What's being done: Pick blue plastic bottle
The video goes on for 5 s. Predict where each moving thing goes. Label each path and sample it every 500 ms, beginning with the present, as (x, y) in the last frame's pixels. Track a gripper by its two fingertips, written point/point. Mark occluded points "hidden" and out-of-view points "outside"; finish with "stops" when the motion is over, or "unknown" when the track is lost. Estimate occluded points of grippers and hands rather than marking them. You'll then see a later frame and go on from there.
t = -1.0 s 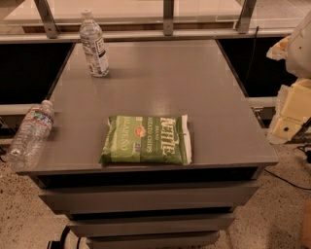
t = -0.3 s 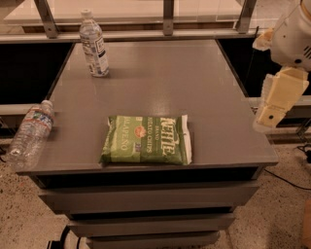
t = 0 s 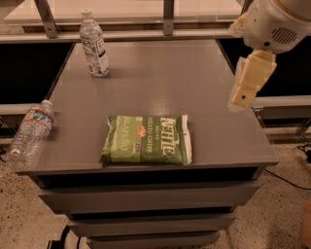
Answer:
clear water bottle with blue and white label: (94, 46) (94, 46) (94, 46) (94, 46) (94, 46) (94, 46) (94, 46) (94, 46) (94, 46) (94, 44) (96, 39)
robot gripper: (234, 108)/(230, 32) (192, 88)/(194, 19) (160, 79)/(175, 19) (133, 71)/(159, 22) (113, 63)/(144, 25) (99, 59)/(130, 26) (91, 59)/(118, 27) (85, 58)/(108, 27) (81, 55)/(100, 29) (79, 48)/(90, 32) (80, 42)/(92, 26)

